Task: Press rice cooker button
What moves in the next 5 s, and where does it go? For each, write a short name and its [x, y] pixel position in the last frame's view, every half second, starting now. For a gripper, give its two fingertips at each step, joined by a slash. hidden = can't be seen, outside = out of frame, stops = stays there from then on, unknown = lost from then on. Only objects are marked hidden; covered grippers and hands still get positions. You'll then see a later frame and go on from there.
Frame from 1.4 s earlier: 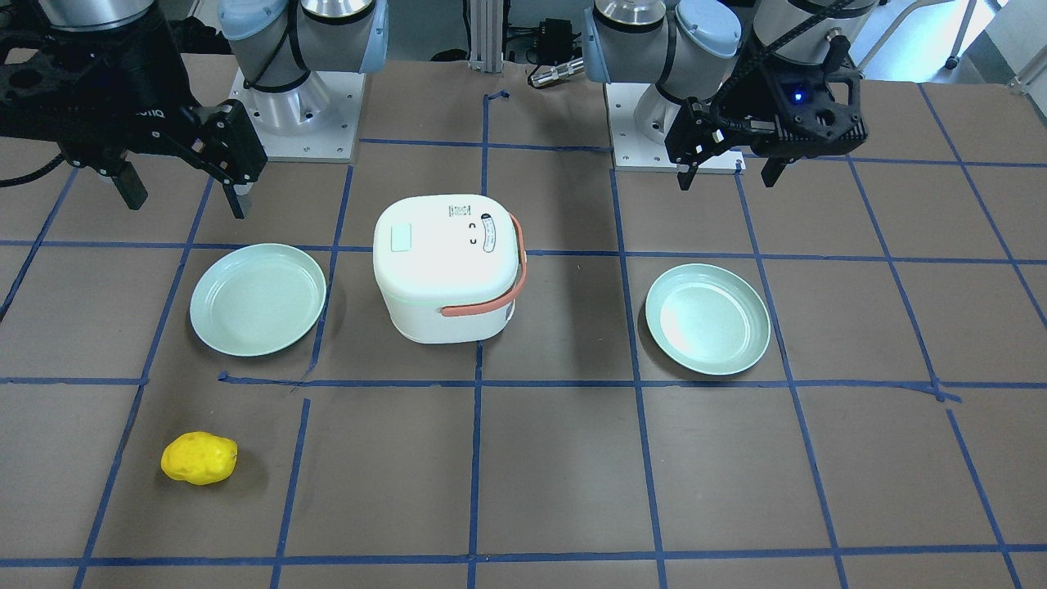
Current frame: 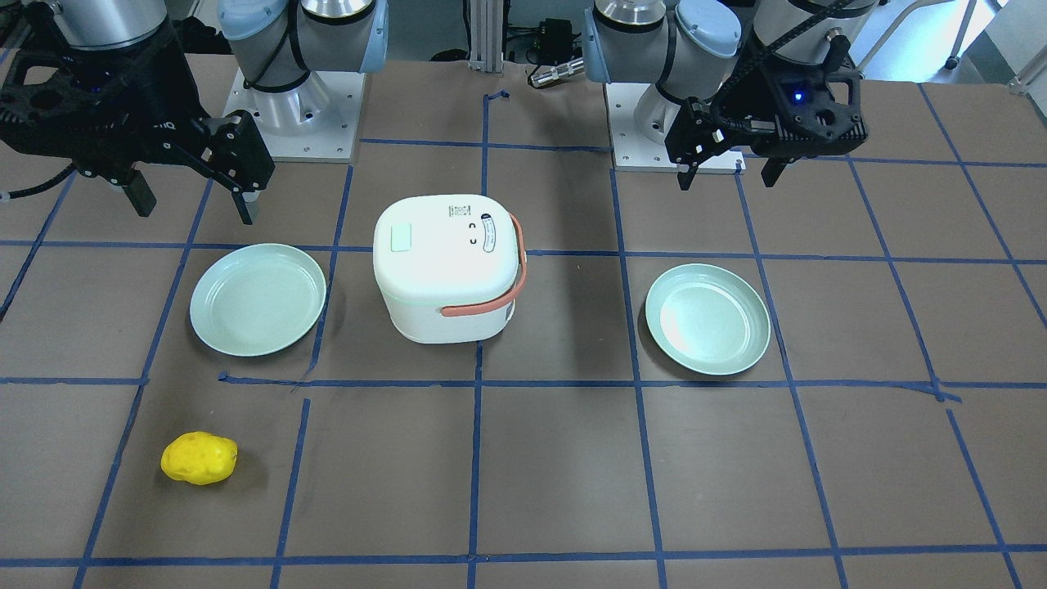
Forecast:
robot's right gripper: [247, 219]/[152, 210] [248, 218]/[153, 209] [295, 224]/[209, 219] [370, 226]/[309, 229] [384, 223]/[370, 223] [395, 226]/[395, 226] [396, 231]/[396, 231] [397, 233]/[397, 233] [398, 233]/[396, 233] [398, 233]/[396, 233] [405, 237]/[375, 239]

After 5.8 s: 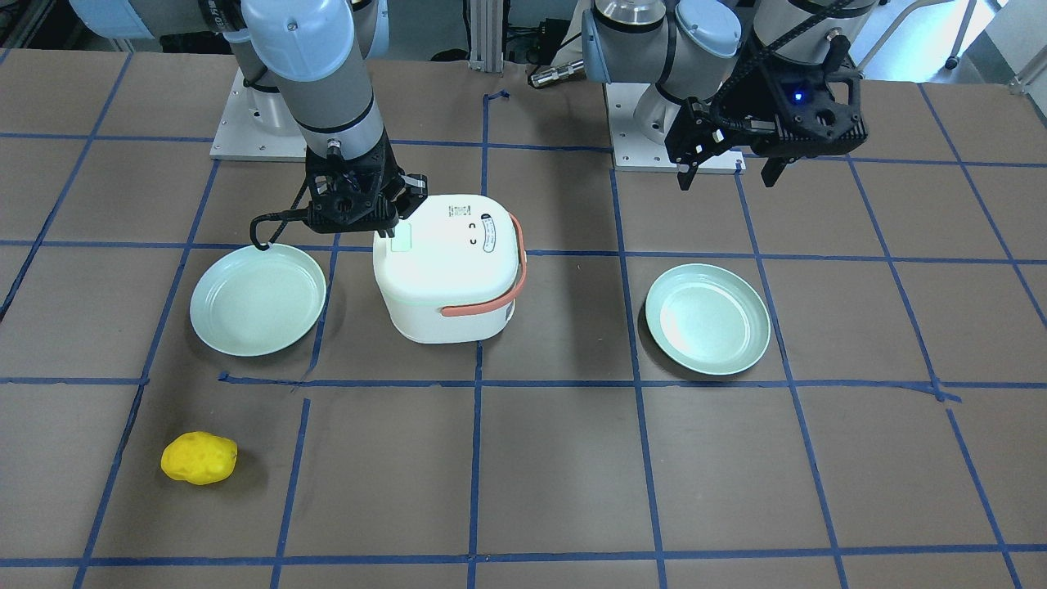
robot's right gripper: [391, 232]/[384, 232] [397, 232]/[397, 232] [399, 233]/[399, 233] [399, 233]/[399, 233] [399, 233]/[399, 233] [399, 233]/[399, 233] [399, 233]/[399, 233] [399, 234]/[399, 234] [399, 234]/[399, 234] [399, 235]/[399, 235] [413, 233]/[378, 236]

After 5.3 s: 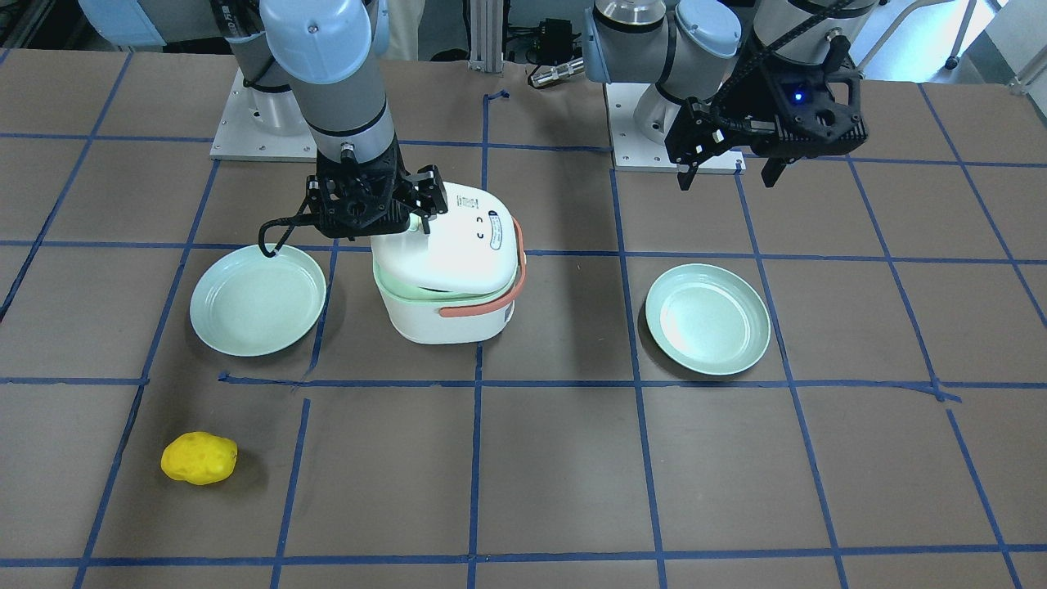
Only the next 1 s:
robot's right gripper: [421, 230]/[358, 235] [376, 234]/[298, 236] [263, 235]/[171, 236]

